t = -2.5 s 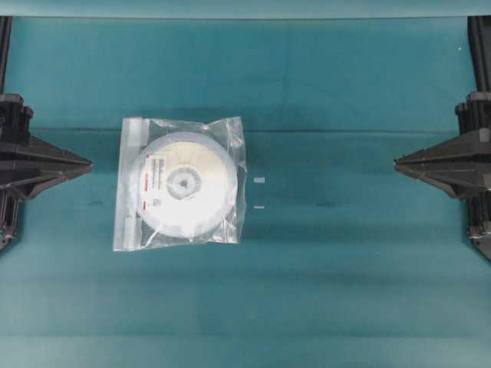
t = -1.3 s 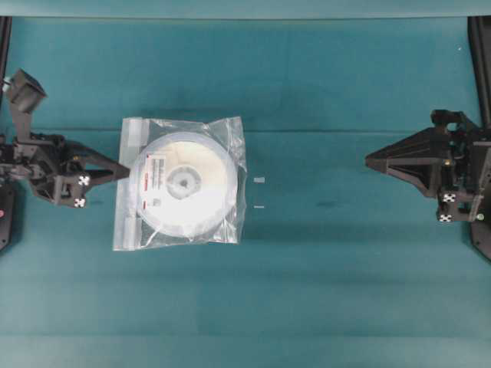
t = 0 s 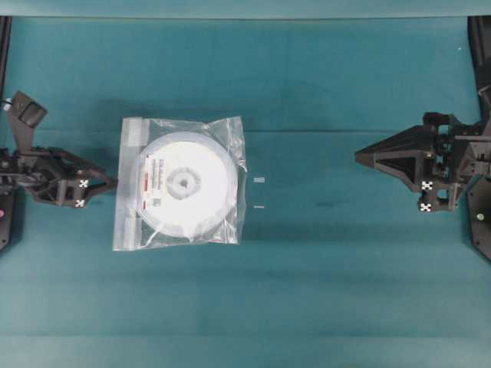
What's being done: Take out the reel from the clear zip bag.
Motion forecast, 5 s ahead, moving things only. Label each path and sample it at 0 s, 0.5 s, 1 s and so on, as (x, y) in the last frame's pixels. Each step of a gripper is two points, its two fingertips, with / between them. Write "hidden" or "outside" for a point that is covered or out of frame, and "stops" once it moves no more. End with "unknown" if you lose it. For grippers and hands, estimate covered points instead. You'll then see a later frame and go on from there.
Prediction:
robot's left gripper: (105, 168)/(121, 184) (121, 168)/(138, 184) (124, 172)/(133, 180) (130, 176)/(131, 176) stops
robot's right gripper: (361, 154)/(362, 153) (361, 154)/(362, 153) (361, 155)/(361, 153) (360, 166)/(362, 159) (328, 182)/(346, 158) (282, 170)/(310, 159) (243, 179)/(273, 167) (225, 180)/(257, 168) (219, 179)/(249, 168) (210, 179)/(240, 168) (205, 180)/(236, 170)

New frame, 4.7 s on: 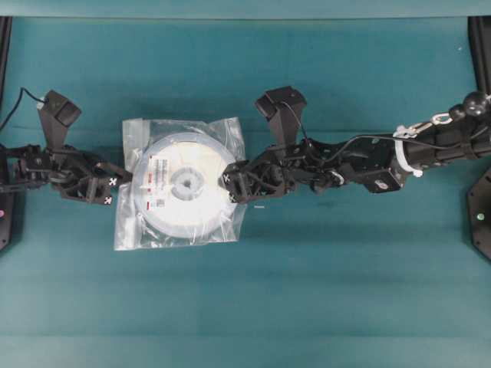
white component reel: (186, 185) (185, 187) (183, 191) (200, 189) (221, 186) (253, 186) (275, 187) (292, 187) (310, 185) (314, 186) (315, 186)
robot's right gripper: (211, 180)/(241, 170) (204, 180)/(234, 170) (222, 178)/(230, 176) (236, 175)/(239, 174) (269, 174)/(271, 173) (302, 175)/(304, 175) (321, 176)/(324, 175) (338, 175)/(341, 174) (357, 174)/(359, 174) (361, 175)/(363, 175) (348, 175)/(374, 175)

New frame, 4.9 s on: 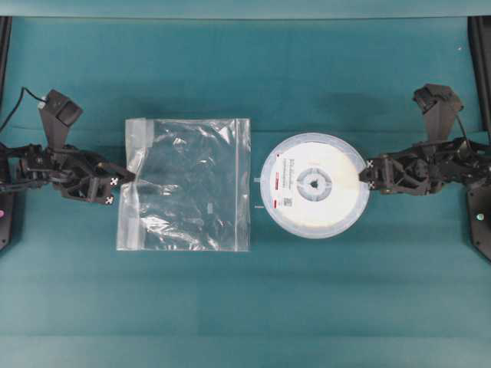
robot's left gripper: (134, 175)/(134, 175) (135, 174)/(135, 175) (127, 166)/(143, 181) (117, 161)/(137, 180) (111, 150)/(127, 173) (95, 134)/(103, 170) (83, 134)/(84, 182) stops
robot's right gripper: (354, 175)/(371, 175) (342, 174)/(372, 173) (341, 170)/(371, 170) (349, 170)/(377, 171) (347, 163)/(370, 158) (367, 159)/(378, 135) (384, 197)/(383, 145) stops

